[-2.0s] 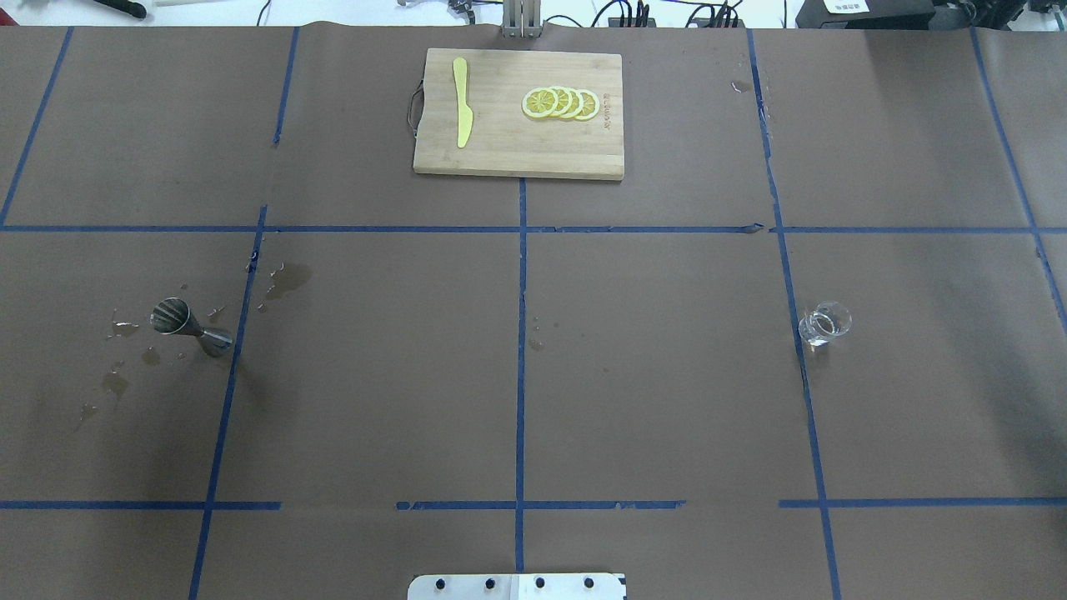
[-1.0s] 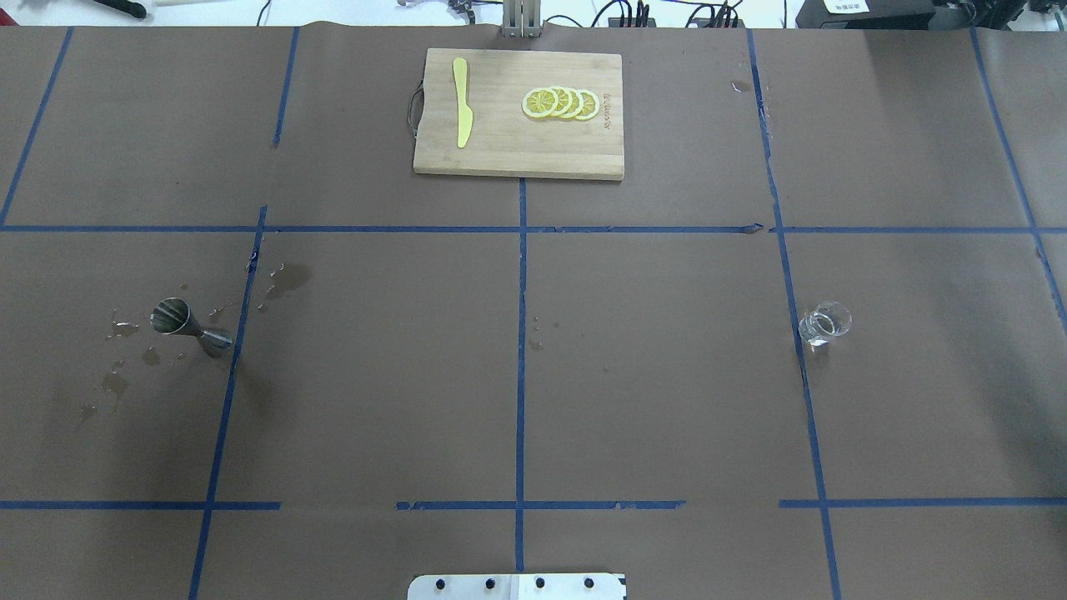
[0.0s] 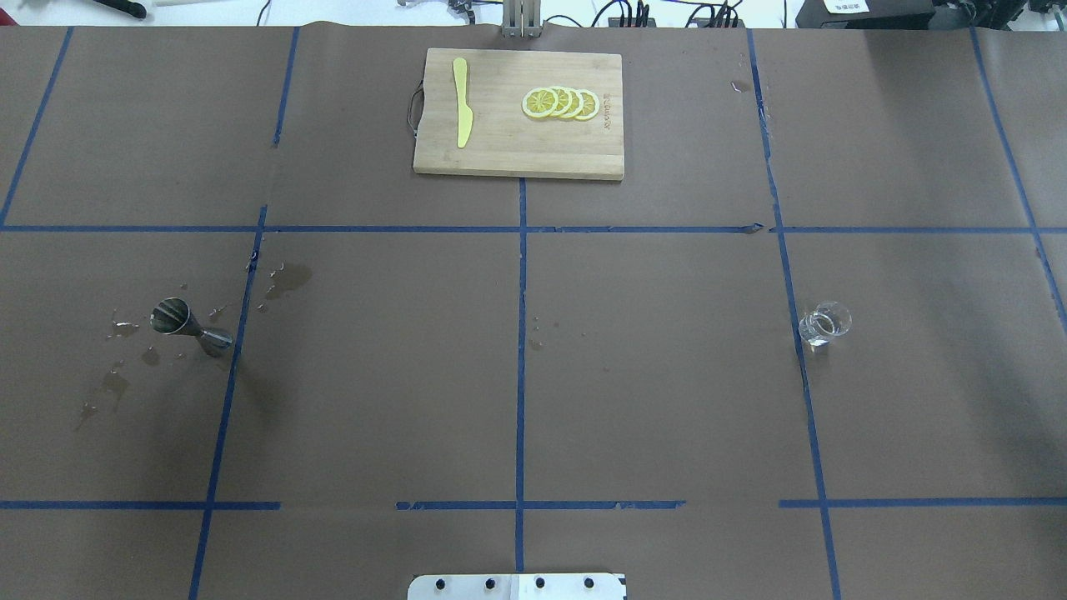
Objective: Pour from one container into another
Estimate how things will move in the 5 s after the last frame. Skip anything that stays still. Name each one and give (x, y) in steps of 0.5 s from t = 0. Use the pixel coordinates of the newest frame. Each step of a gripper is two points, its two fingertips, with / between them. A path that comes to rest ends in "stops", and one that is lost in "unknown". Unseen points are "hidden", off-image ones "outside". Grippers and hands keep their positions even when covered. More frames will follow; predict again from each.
robot's left gripper: outside outside (17, 241)/(76, 248) (77, 289)/(142, 289) (124, 320)/(190, 316) (137, 368)/(199, 358) (137, 374)/(187, 364) (137, 357)/(196, 347) (161, 354)/(222, 349) (163, 346)/(215, 344) (166, 342)/(217, 342)

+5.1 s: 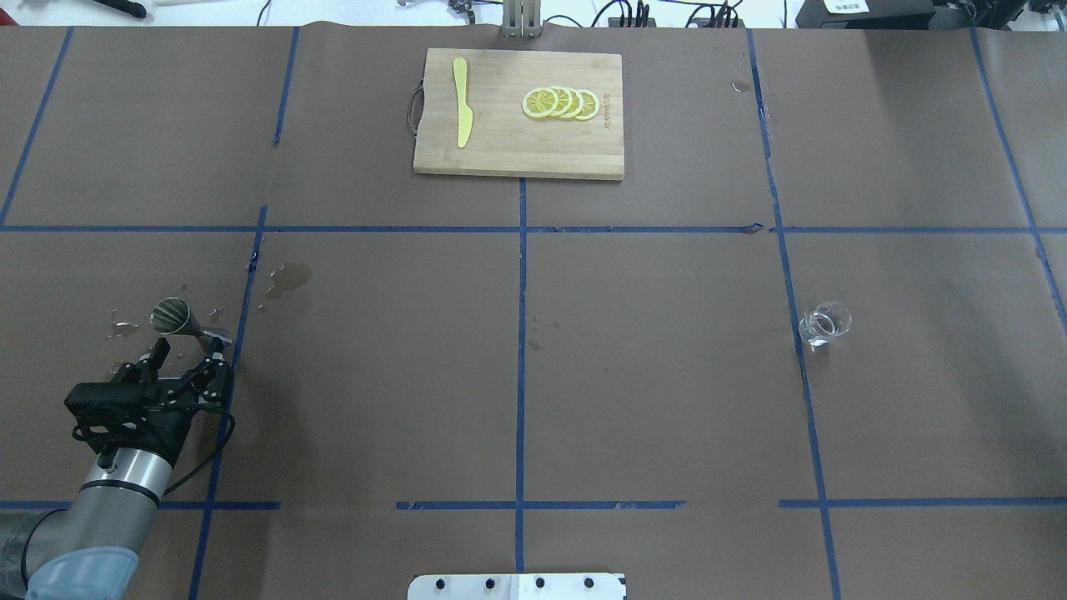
steel jigger: (190, 328) (190, 328) (190, 328) (190, 328) (190, 328) (190, 328) (188, 325) (189, 314) (208, 300) (275, 286) (324, 283)
robot's left gripper: (168, 341)/(218, 341) (167, 337)/(214, 337) (165, 337)/(213, 337) (166, 332)/(211, 332) (174, 329)/(220, 329) (180, 328)/(219, 328) (191, 322)/(206, 322) (190, 308)/(205, 308) (214, 293)/(229, 295) (284, 279)/(299, 281) (334, 271)/(350, 274)

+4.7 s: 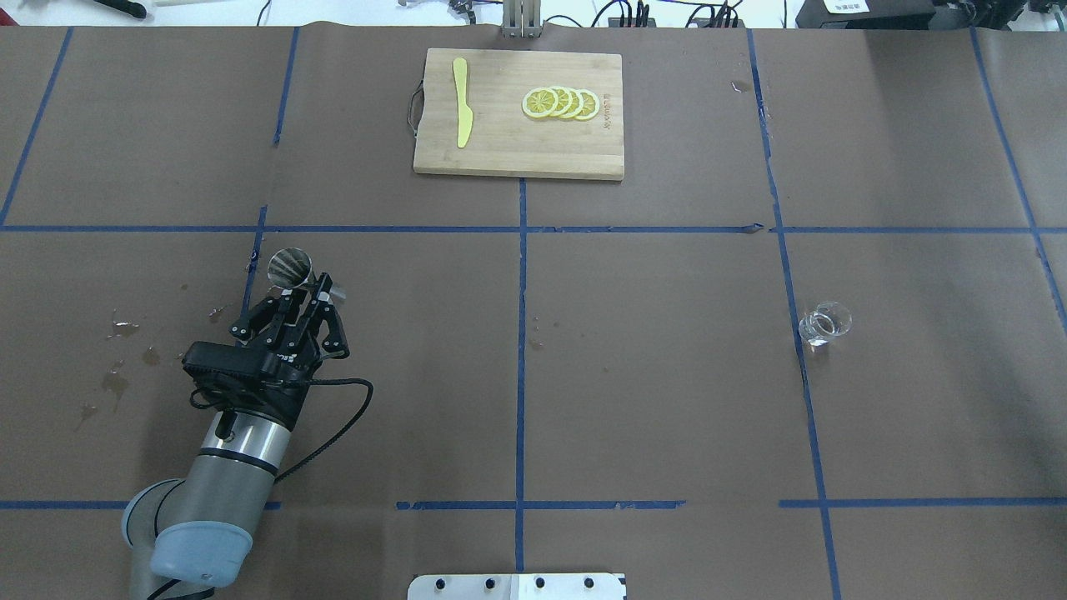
steel jigger: (303, 280) (336, 285) (369, 289) (400, 292) (421, 282) (434, 275) (437, 273) (437, 273) (453, 267) (462, 262) (464, 256)
robot's left gripper: (311, 274)/(327, 276) (343, 270)/(359, 273) (382, 283)/(397, 286) (405, 290)/(420, 294) (428, 279)/(443, 283) (439, 275)/(454, 279) (441, 274)/(456, 278) (442, 273)/(456, 278) (458, 270)/(472, 276) (465, 268)/(478, 275) (466, 259)/(480, 266)
robot's right gripper: outside (1051, 227)/outside (980, 267)/(1026, 253) (907, 299)/(951, 284) (844, 332)/(893, 319) (837, 345)/(896, 337) (819, 357)/(882, 355) (818, 347)/(882, 346) (803, 344)/(865, 343) stops

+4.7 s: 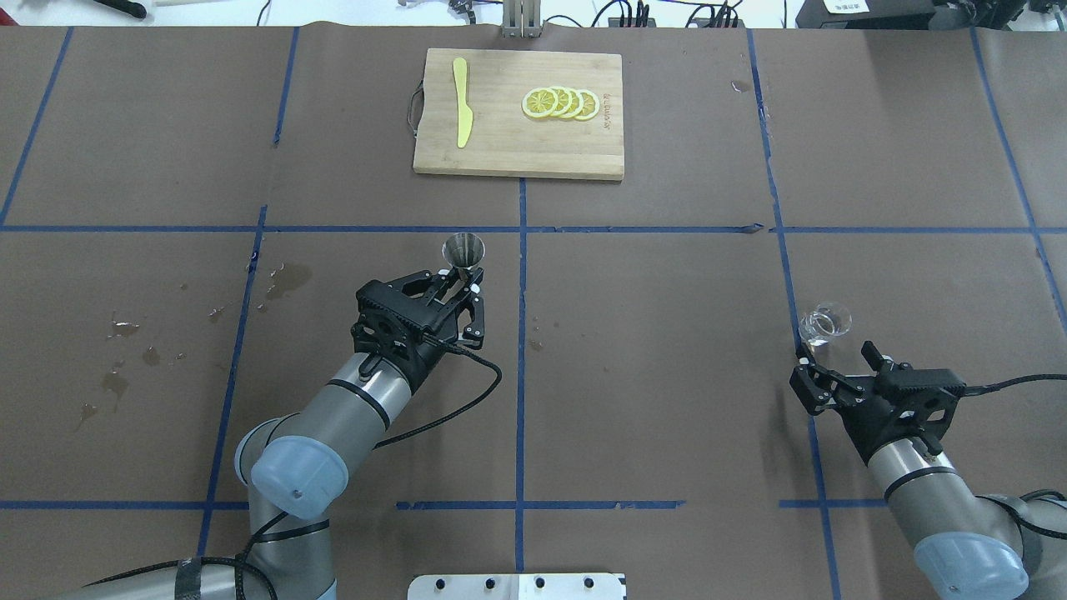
steel jigger: (465, 260) (463, 254) (461, 248) (460, 247) (460, 248) (459, 250) (460, 251) (461, 252) (465, 254) (492, 264) (532, 279)
small clear glass cup: (825, 325) (825, 325) (825, 325) (825, 325) (825, 325) (824, 325) (820, 323) (816, 320) (811, 314) (799, 299) (778, 288)
robot's left gripper: (467, 266)/(480, 273) (465, 255)/(478, 262) (464, 253)/(477, 260) (463, 254)/(477, 261) (462, 254)/(476, 261) (461, 257)/(474, 264) (461, 257)/(474, 264) (463, 257)/(476, 264) (465, 259)/(479, 266) (477, 269)/(490, 277) (540, 291)/(551, 301)
robot's right gripper: (800, 345)/(861, 343) (795, 345)/(856, 343) (785, 341)/(845, 339) (787, 329)/(848, 328) (787, 324)/(848, 323) (784, 322)/(844, 321) (782, 314)/(837, 314) (793, 308)/(826, 308) (786, 301)/(819, 300) (770, 284)/(805, 280) (751, 272)/(788, 266)

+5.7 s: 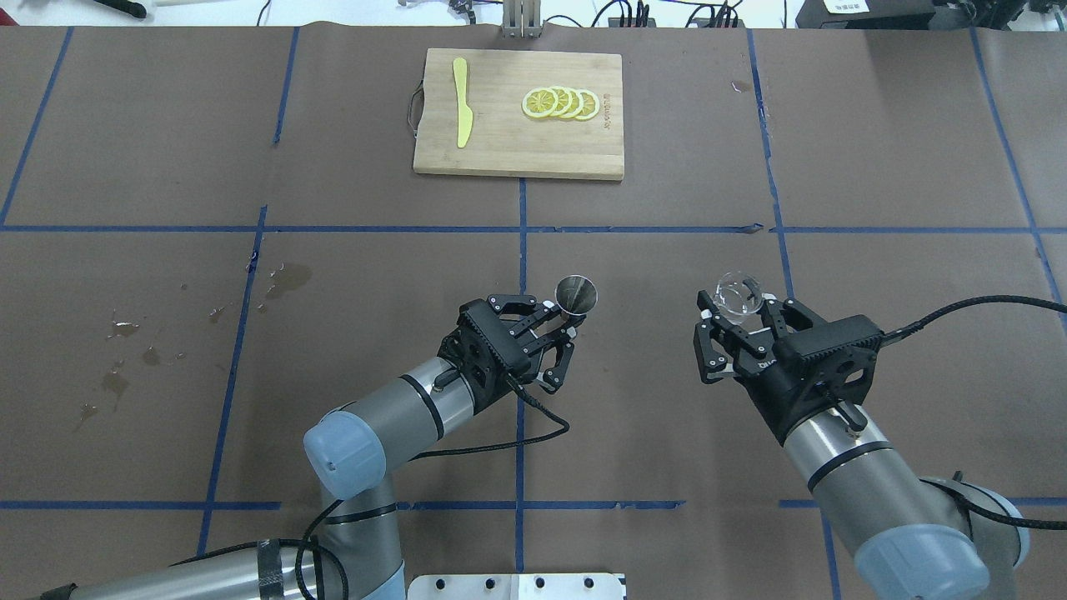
small clear glass cup: (735, 300) (696, 296) (657, 292) (639, 293) (630, 292) (623, 291) (622, 288) stops
robot's right gripper: (701, 291)/(739, 281) (643, 286)/(684, 274) (627, 284)/(669, 270) (610, 288)/(652, 272) (605, 289)/(647, 271) (602, 289)/(642, 269) (603, 287)/(641, 265) (607, 286)/(644, 263) (610, 286)/(645, 260) (612, 284)/(643, 256) (608, 283)/(638, 254)

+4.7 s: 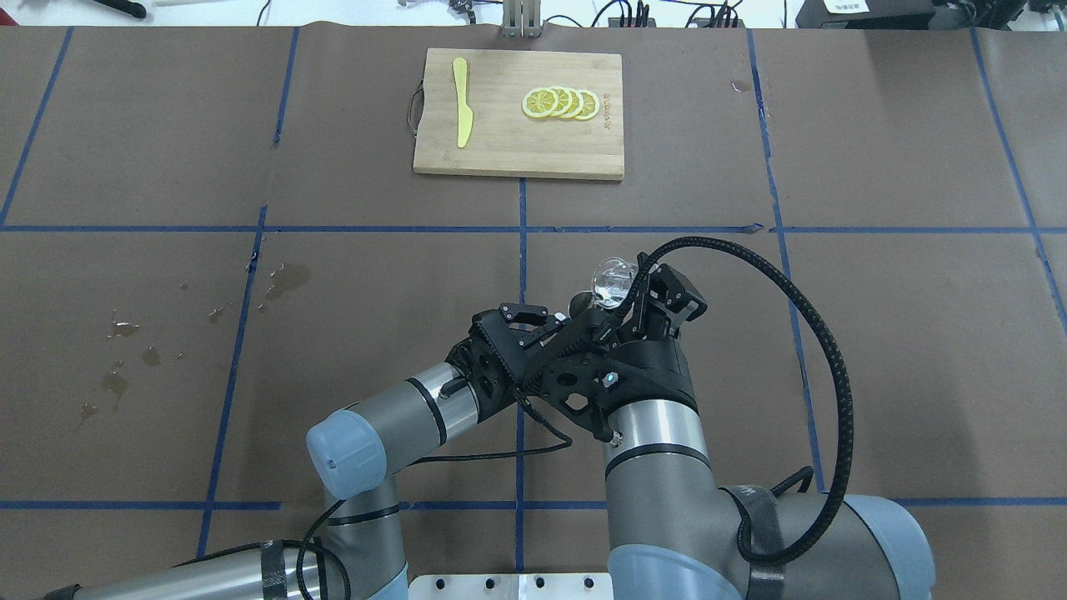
robot's right gripper: (610, 284)/(641, 255) (608, 283)/(638, 253) (610, 280)/(638, 250) (611, 279)/(637, 248) (614, 277)/(638, 245) (622, 276)/(642, 242) (625, 273)/(643, 239) stops

